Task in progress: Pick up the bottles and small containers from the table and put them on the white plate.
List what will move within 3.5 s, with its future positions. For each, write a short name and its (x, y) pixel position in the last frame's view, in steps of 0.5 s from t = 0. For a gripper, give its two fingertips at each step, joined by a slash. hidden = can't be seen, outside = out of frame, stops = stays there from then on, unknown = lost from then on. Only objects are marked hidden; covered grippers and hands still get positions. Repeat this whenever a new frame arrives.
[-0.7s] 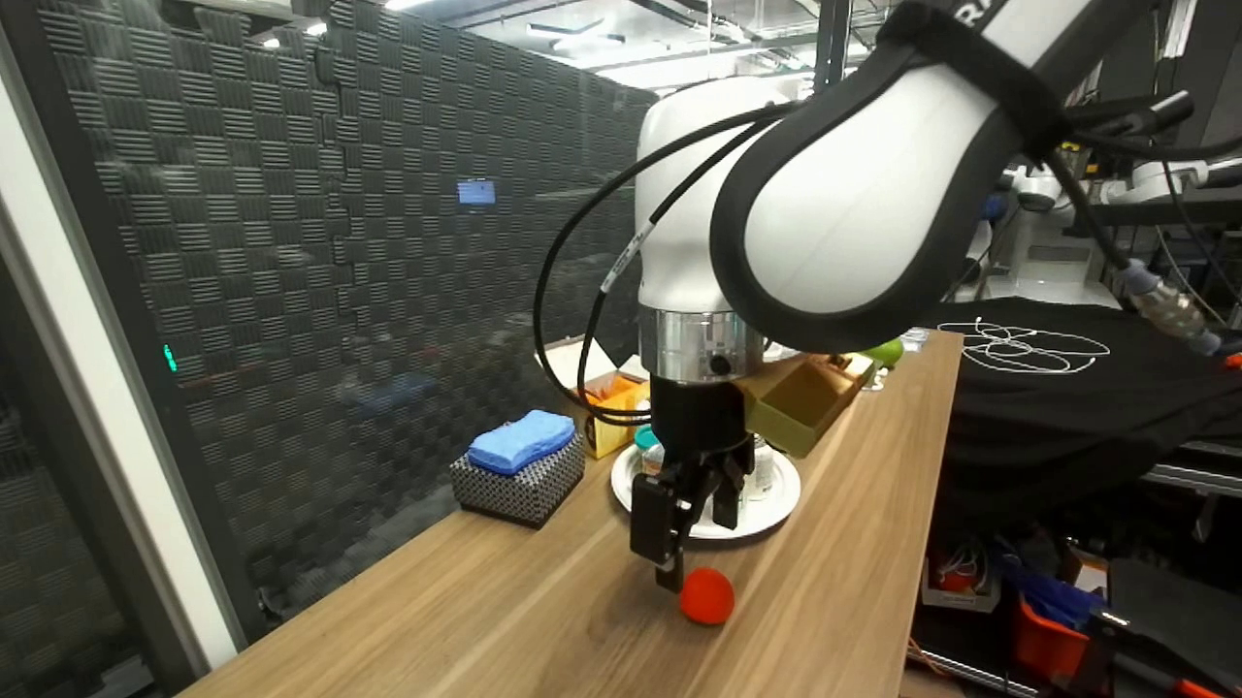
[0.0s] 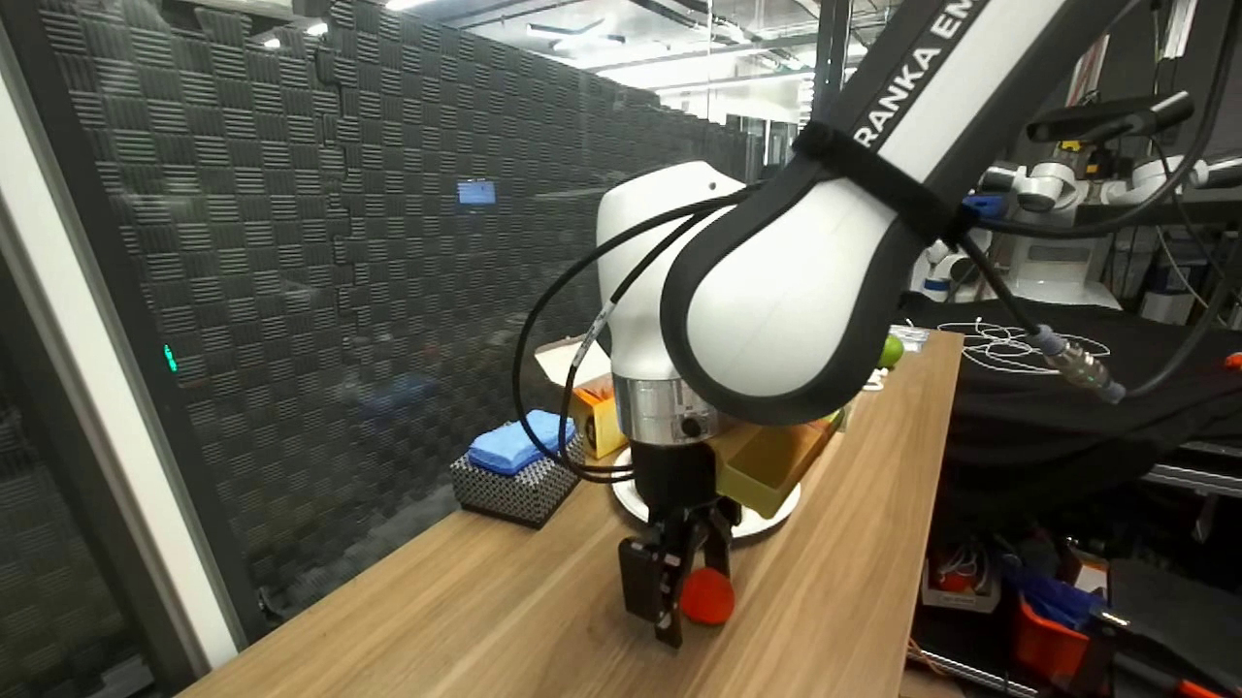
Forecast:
red toy strawberry: (706, 595) (693, 594) (685, 579) (685, 543) (685, 508) (682, 498) stops
gripper: (716, 576)/(671, 638) (705, 607)/(676, 646) (678, 543)/(644, 577) (680, 479)/(645, 505) (692, 462)/(658, 488) (699, 440)/(637, 491) (665, 442)/(601, 503) (635, 438)/(540, 508)

